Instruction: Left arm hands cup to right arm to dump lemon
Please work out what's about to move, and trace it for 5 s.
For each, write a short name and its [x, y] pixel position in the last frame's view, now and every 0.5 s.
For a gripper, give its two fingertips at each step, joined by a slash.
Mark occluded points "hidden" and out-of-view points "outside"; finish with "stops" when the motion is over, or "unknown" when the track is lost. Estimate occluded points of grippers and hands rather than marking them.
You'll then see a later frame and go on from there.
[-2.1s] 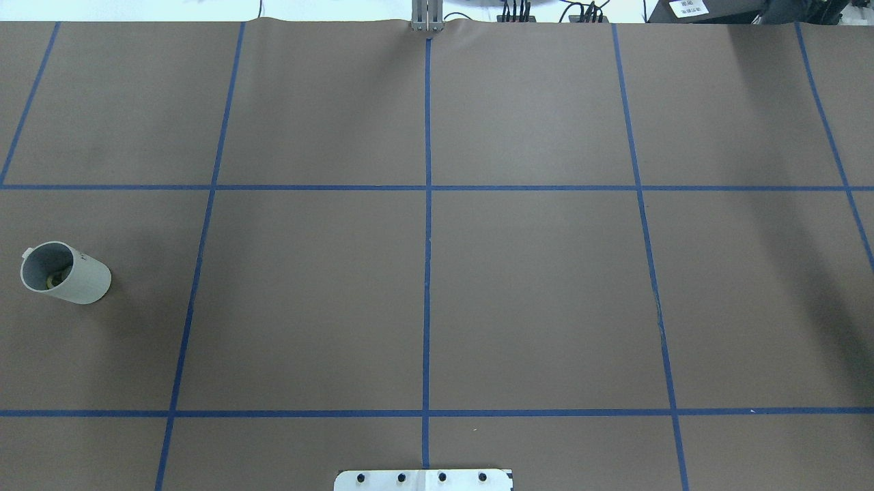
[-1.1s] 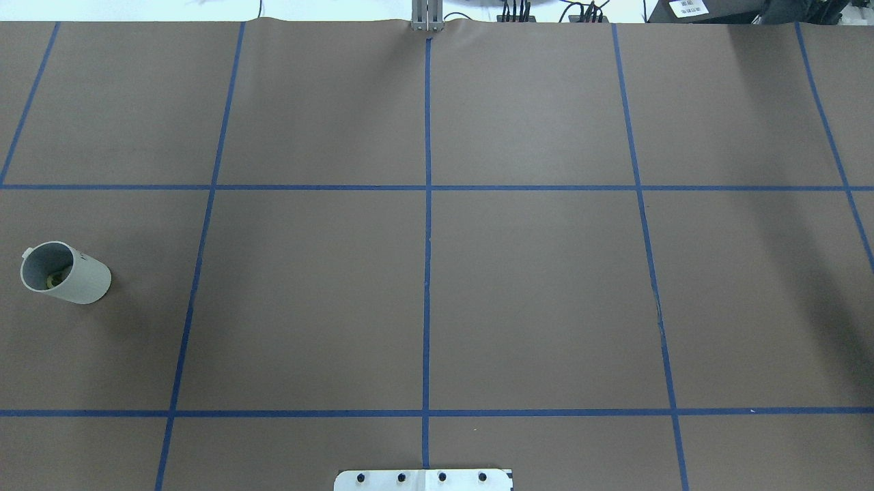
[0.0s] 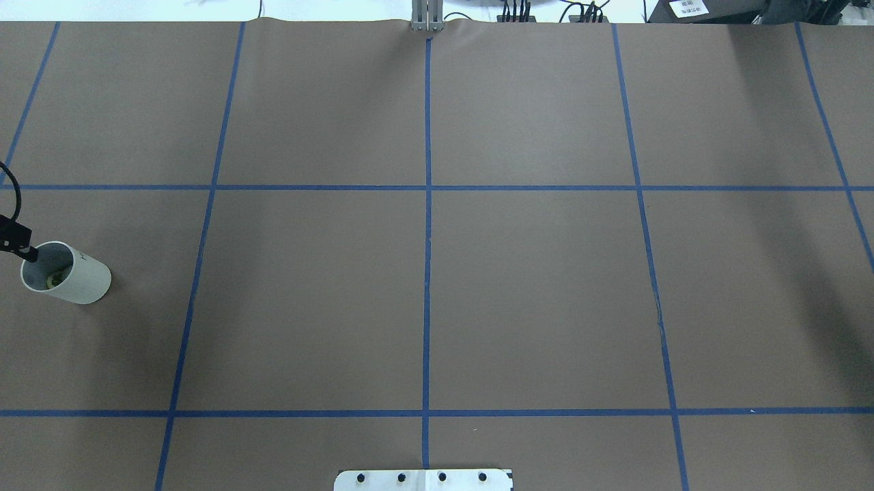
white mug: [66, 273] [66, 273] [66, 273] [77, 268] [129, 247] [224, 213] [323, 196] [369, 194] [387, 186] [418, 203] [447, 221]
lemon slices: [60, 278] [60, 278] [60, 278] [71, 273] [123, 253] [219, 218] [321, 202] [368, 198] [387, 188] [418, 205] [448, 222]
robot's left gripper: outside/[34, 259] outside/[39, 273] outside/[51, 279] [29, 283]/[44, 281] [82, 253]/[84, 252] [182, 201]/[184, 201] [290, 204]/[293, 203] [343, 201]/[345, 200] [361, 195]/[364, 193] [409, 212]/[411, 211] [425, 230]/[427, 228]
robot's right gripper: outside outside outside outside [870, 189]/outside [781, 164]/[821, 146] [652, 173]/[694, 153] [524, 231]/[572, 210] [456, 286]/[511, 265] [438, 290]/[494, 270] [437, 288]/[494, 268]

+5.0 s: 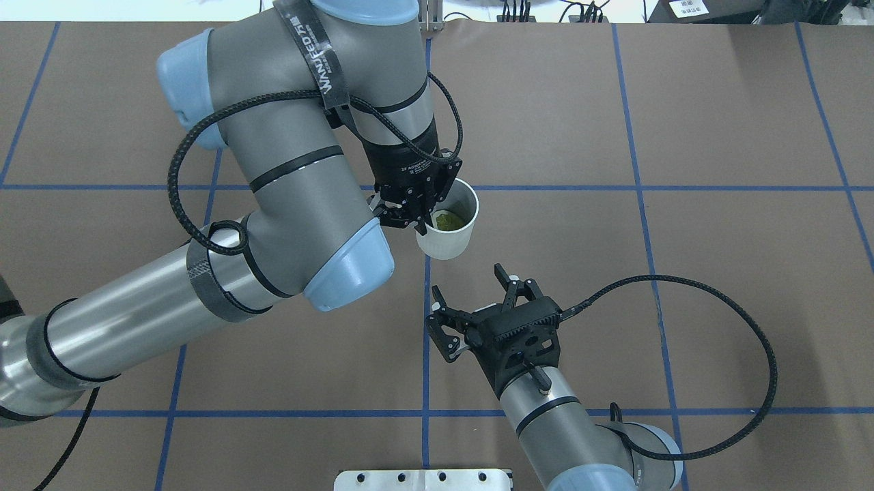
white mug: [447, 220] [457, 234] [465, 243] [468, 249] [472, 253] [475, 257] [477, 261] [478, 264] [480, 260] [553, 222] [682, 200]
lemon slices: [447, 221] [459, 236] [466, 246] [470, 252] [473, 257] [476, 261] [478, 265] [478, 268] [481, 266] [554, 230] hidden
robot's left gripper: [424, 229]/[426, 227] [434, 244]/[436, 243] [440, 253]/[443, 251] [444, 259]/[447, 258] [450, 266]/[452, 265] [451, 268]/[453, 266] [454, 275]/[457, 273] [456, 279]/[466, 272] [434, 278]/[488, 244] [418, 262]/[481, 221] [400, 262]/[459, 223]
robot's right gripper: [437, 288]/[494, 268] [439, 285]/[496, 265] [441, 286]/[497, 266] [442, 282]/[498, 263] [440, 281]/[497, 262] [441, 278]/[498, 259] [443, 275]/[497, 257] [445, 275]/[495, 258] [448, 274]/[498, 257] [507, 235]/[556, 221] [663, 198]/[709, 187]

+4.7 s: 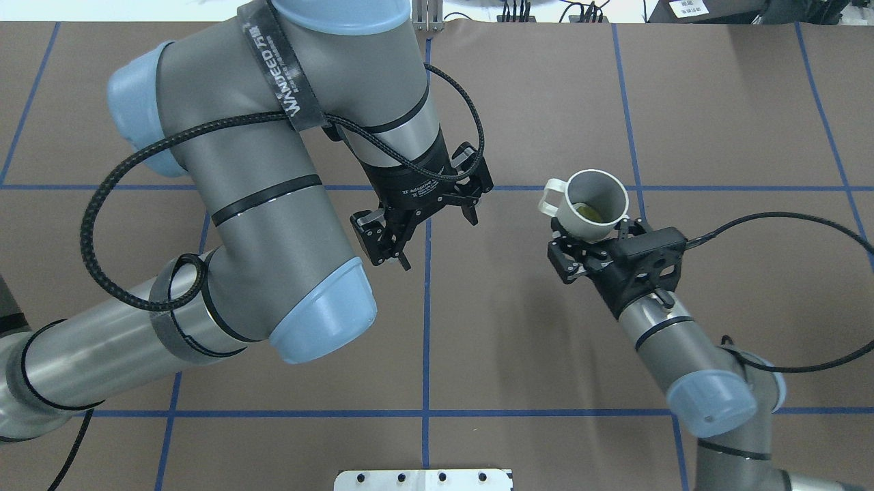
white mug: [590, 205] [736, 198] [871, 191] hidden hidden hidden hidden hidden hidden hidden hidden
robot's left gripper: [409, 261]/[470, 221] [400, 263]/[458, 224] [397, 259]/[454, 221] [397, 261]/[454, 223] [399, 264]/[456, 226] [397, 260]/[455, 222] [397, 260]/[454, 223] [395, 257]/[453, 220] [394, 256]/[452, 219] [392, 253]/[449, 216] [385, 251]/[443, 214]
robot's right gripper: [557, 219]/[605, 207] [718, 192]/[764, 183] [873, 209]/outside outside outside outside outside outside outside outside outside

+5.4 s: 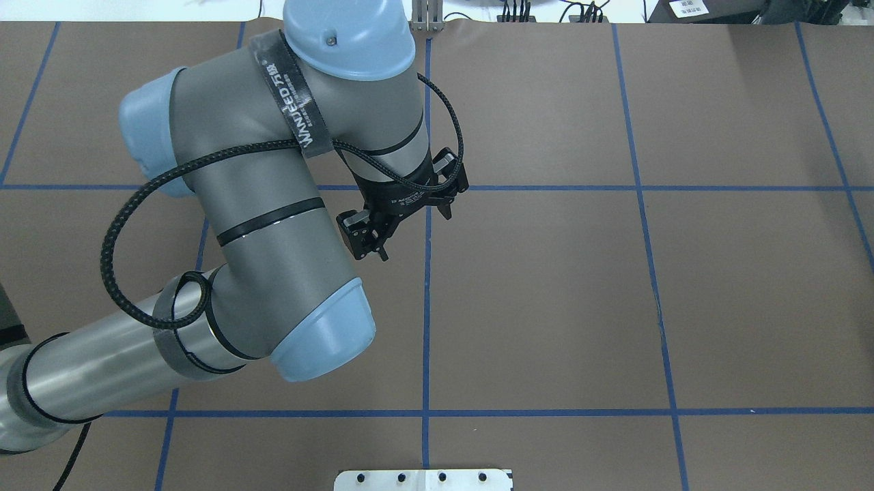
white mug: hidden [856, 142] [754, 121] [603, 137] [515, 177] [479, 199] stops
robot's left gripper: [386, 252]/[443, 215] [387, 251]/[445, 215] [383, 241]/[441, 206] [373, 212]/[431, 180] [378, 188]/[434, 156] [420, 193]/[470, 161] [434, 202]/[476, 175] [441, 210]/[473, 190] [445, 215]/[472, 198] [447, 214]/[470, 200] [454, 211]/[465, 205]
robot's right gripper: outside outside/[850, 160] [720, 115]/[735, 142] [561, 147]/[601, 159] [479, 191]/[528, 193] [453, 208]/[503, 207] [445, 205]/[496, 206] [444, 203]/[496, 203] stops

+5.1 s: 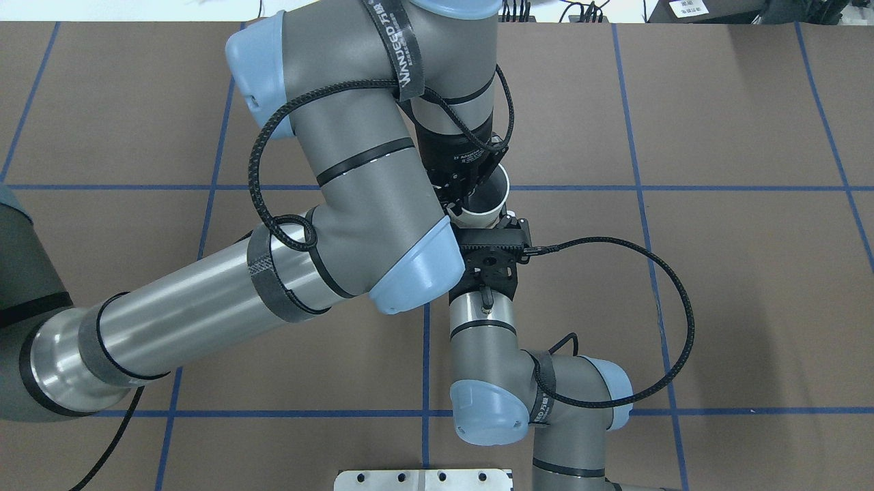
white mug: [478, 198] [483, 201] [480, 189] [425, 164] [296, 190] [162, 213] [90, 226] [69, 245] [54, 260] [46, 269] [45, 270]
robot's left gripper: [457, 210]/[462, 206] [460, 208]/[463, 207] [457, 195]/[460, 194] [403, 170]/[406, 168] [261, 202]/[264, 201] [115, 214]/[118, 215] [49, 222]/[51, 222] [34, 238]/[36, 238] [19, 256]/[26, 257] outside/[21, 240] outside
robot's right gripper: [445, 199]/[498, 200] [440, 212]/[498, 212] [440, 224]/[497, 223] [452, 227]/[508, 225] [509, 216]/[563, 206] [606, 200]/[659, 185] [732, 191]/[785, 171] [788, 194]/[841, 176] [793, 196]/[846, 178] [822, 207]/outside outside

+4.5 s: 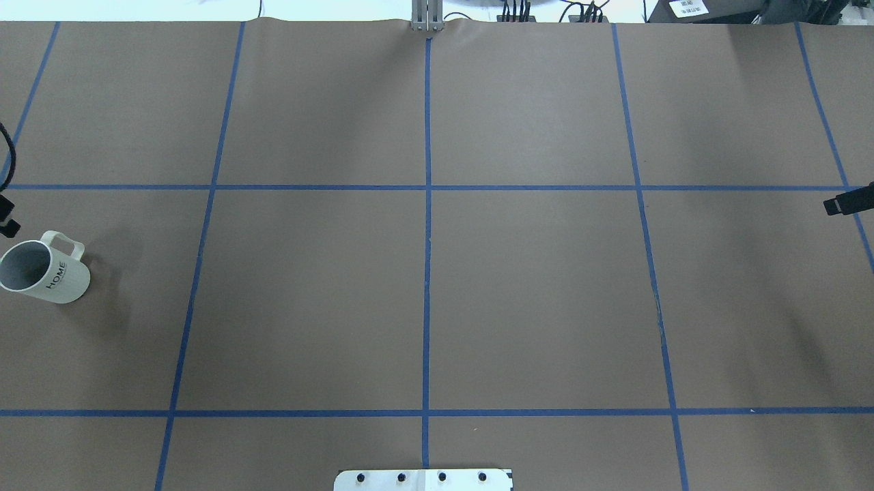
robot's left gripper: outside/[14, 236] outside outside stops
robot's right gripper: [828, 208]/outside outside outside outside outside outside outside outside stops

